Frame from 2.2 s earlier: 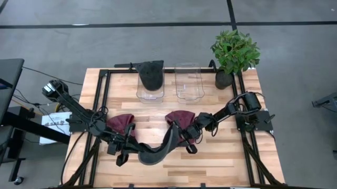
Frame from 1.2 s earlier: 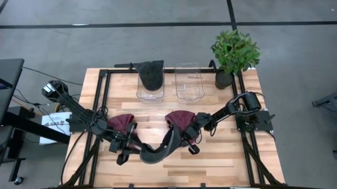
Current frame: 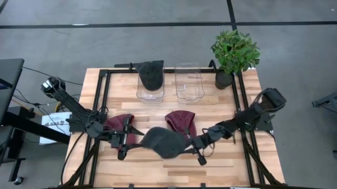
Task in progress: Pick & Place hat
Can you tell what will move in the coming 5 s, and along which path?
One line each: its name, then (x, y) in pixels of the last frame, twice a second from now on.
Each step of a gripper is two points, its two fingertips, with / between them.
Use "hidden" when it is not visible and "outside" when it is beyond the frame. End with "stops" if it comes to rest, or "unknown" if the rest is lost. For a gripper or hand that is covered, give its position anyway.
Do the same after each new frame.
dark gray baseball cap: (164, 142) (175, 145) (186, 148) (195, 150) (193, 150) (191, 153) (190, 151) (187, 145) (187, 142) (184, 140) (175, 128)
robot's left gripper: (145, 136)/(143, 146) (148, 135)/(146, 145) (162, 130)/(159, 139) (169, 131)/(165, 139) (177, 135)/(174, 142) (180, 136)/(177, 143) (180, 138)/(176, 145) (179, 139)/(176, 145) (178, 142)/(178, 142) (173, 142)/(173, 142) (162, 131)/(161, 131)
robot's right gripper: (177, 153)/(177, 153) (193, 148)/(193, 148) (200, 151)/(200, 151) (203, 156)/(203, 156) (203, 159)/(203, 159) (201, 161)/(201, 161) (200, 161)/(200, 161) (195, 153)/(195, 153) (196, 154)/(195, 153) (200, 159)/(195, 154) (197, 157)/(193, 152)

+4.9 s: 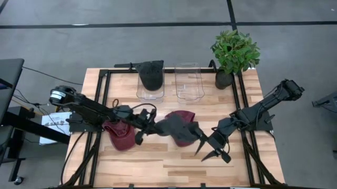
dark gray baseball cap: (176, 129) (173, 129) (172, 136) (172, 137) (172, 135) (172, 134) (172, 135) (172, 134) (175, 133) (181, 141) (186, 149)
robot's left gripper: (164, 131)/(164, 132) (160, 130)/(160, 130) (156, 139)/(156, 140) (157, 139)/(157, 139) (158, 137)/(158, 137) (158, 137)/(158, 137) (157, 137)/(157, 137) (157, 137)/(157, 138) (158, 134)/(157, 135) (158, 135)/(157, 137) (160, 132)/(159, 136)
robot's right gripper: (201, 161)/(195, 155) (197, 146)/(194, 141) (192, 144)/(190, 140) (188, 144)/(186, 139) (193, 154)/(190, 149) (190, 148)/(188, 144) (190, 145)/(188, 140) (191, 145)/(189, 141) (187, 145)/(186, 141) (185, 141)/(185, 141) (186, 145)/(186, 145)

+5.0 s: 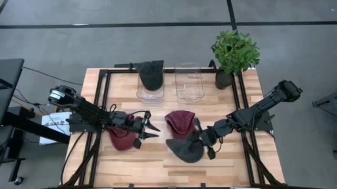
dark gray baseball cap: (186, 149) (186, 155) (184, 155) (185, 155) (183, 150) (183, 151) (184, 151) (184, 150) (184, 150) (184, 151) (181, 150)
robot's left gripper: (160, 132)/(159, 136) (163, 131)/(161, 135) (176, 135)/(173, 139) (183, 144)/(181, 148) (182, 147)/(180, 151) (186, 138)/(184, 142) (185, 140)/(183, 144) (181, 148)/(179, 151) (184, 142)/(182, 146) (182, 147)/(182, 147) (180, 149)/(180, 149)
robot's right gripper: (186, 145)/(186, 145) (189, 150)/(189, 150) (191, 152)/(191, 152) (192, 152)/(192, 152) (189, 145)/(189, 145) (189, 146)/(189, 146) (192, 150)/(192, 150) (190, 145)/(190, 145) (189, 145)/(189, 145) (189, 146)/(189, 146) (191, 148)/(188, 142)

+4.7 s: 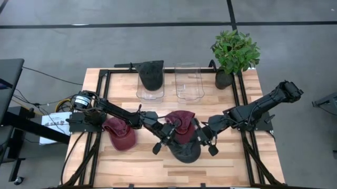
dark gray baseball cap: (185, 151) (179, 150) (170, 138) (161, 118) (155, 99) (150, 80) (150, 84) stops
robot's left gripper: (181, 148)/(181, 148) (176, 148)/(176, 148) (165, 130)/(165, 130) (158, 110)/(158, 110) (149, 81)/(149, 81) (151, 76)/(151, 76) (152, 76)/(152, 76) (148, 70)/(148, 72) (138, 59)/(140, 63) (147, 91)/(149, 95) (151, 118)/(152, 122)
robot's right gripper: (189, 146)/(188, 144) (194, 150)/(189, 143) (196, 148)/(192, 139) (197, 146)/(194, 137) (199, 146)/(196, 137) (199, 145)/(197, 136) (199, 144)/(198, 135) (199, 144)/(198, 135) (198, 142)/(198, 133) (193, 148)/(194, 140) (190, 147)/(191, 139)

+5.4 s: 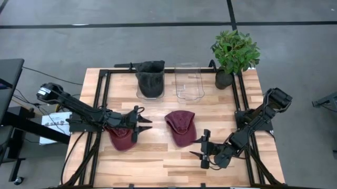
maroon baseball cap: (182, 128) (182, 128) (182, 128) (182, 128) (182, 128) (181, 129) (178, 133) (175, 136) (173, 145) (178, 155) (179, 156)
robot's left gripper: (153, 122)/(152, 127) (153, 127)/(152, 132) (152, 129)/(152, 133) (152, 129)/(152, 133) (152, 129)/(152, 133) (152, 129)/(152, 133) (152, 129)/(152, 133) (152, 129)/(152, 133) (159, 136)/(158, 141) (160, 137)/(159, 141) (161, 135)/(161, 136)
robot's right gripper: (190, 151)/(191, 142) (187, 151)/(188, 142) (184, 152)/(185, 143) (183, 152)/(183, 143) (190, 142)/(192, 136) (195, 135)/(198, 130) (191, 135)/(195, 129) (189, 134)/(189, 133) (187, 136)/(187, 136) (198, 148)/(198, 148) (194, 148)/(194, 148)

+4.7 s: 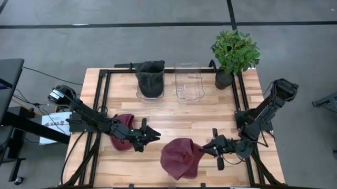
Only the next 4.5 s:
maroon baseball cap: (181, 159) (178, 154) (175, 150) (173, 148) (174, 148) (169, 141) (168, 131) (174, 104) (174, 92) (184, 84)
robot's left gripper: (161, 135)/(160, 138) (161, 136)/(161, 137) (161, 138)/(161, 138) (160, 142)/(160, 142) (161, 139)/(161, 139) (161, 139)/(161, 139) (168, 121)/(168, 121) (172, 91)/(172, 91) (167, 78)/(167, 78) (181, 70)/(181, 70)
robot's right gripper: (198, 149)/(198, 149) (192, 146)/(192, 146) (190, 144)/(190, 144) (189, 140)/(189, 140) (189, 141)/(189, 140) (189, 144)/(189, 138) (197, 142)/(197, 134) (205, 140)/(205, 136) stops

